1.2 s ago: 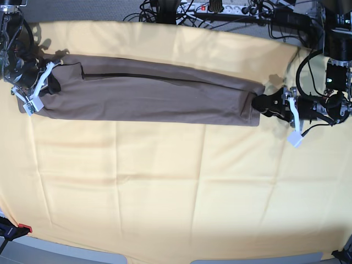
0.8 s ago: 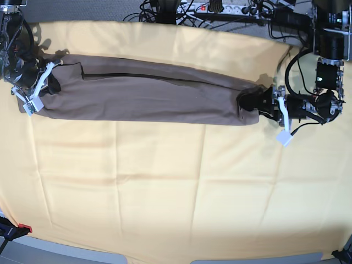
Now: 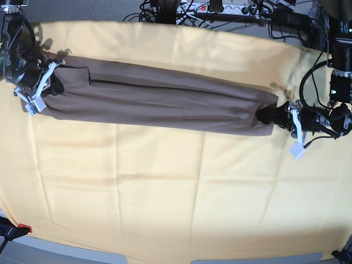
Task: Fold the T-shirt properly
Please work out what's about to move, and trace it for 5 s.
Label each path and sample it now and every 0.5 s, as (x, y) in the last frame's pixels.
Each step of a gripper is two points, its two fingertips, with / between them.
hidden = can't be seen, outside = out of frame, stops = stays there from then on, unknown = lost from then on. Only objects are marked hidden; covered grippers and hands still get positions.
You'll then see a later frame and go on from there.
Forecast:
grey-brown T-shirt: (143, 97) (131, 96) (112, 95) (110, 94) (106, 93) (105, 91) (105, 91) (105, 91) (105, 91) (104, 92) (100, 94)
robot's left gripper: (261, 120)/(260, 120) (225, 122)/(224, 121) (180, 124)/(179, 123) (171, 116)/(170, 115) (150, 114)/(145, 102) (151, 129)/(146, 118) (222, 149)/(222, 149) (270, 151)/(270, 151) (273, 152)/(273, 152) stops
robot's right gripper: (63, 84)/(62, 84) (63, 84)/(62, 85) (62, 85)/(62, 85) (62, 85)/(62, 85) (63, 84)/(60, 86) (66, 85)/(57, 90) (26, 127)/(10, 128) (25, 93)/(13, 88) (48, 88)/(39, 86) (27, 93)/(26, 93) (41, 109)/(40, 110)

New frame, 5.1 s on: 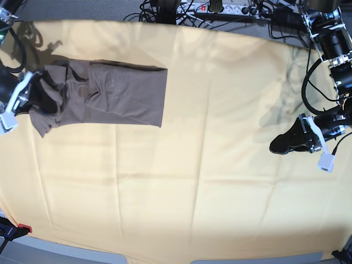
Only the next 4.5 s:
grey-brown T-shirt: (99, 95) (113, 97) (126, 97) (127, 96) stops
robot's left gripper: (273, 152)/(273, 152) (273, 150)/(273, 150) (273, 149)/(273, 149) (271, 144)/(271, 144) stops
robot's right gripper: (56, 113)/(54, 115) (97, 117)/(96, 119) (151, 116)/(141, 125) (120, 119)/(96, 142) (111, 120)/(94, 130) (119, 124)/(118, 125) (115, 125)/(92, 135) (118, 126)/(95, 134) (111, 125)/(101, 128) (140, 106)/(139, 108)

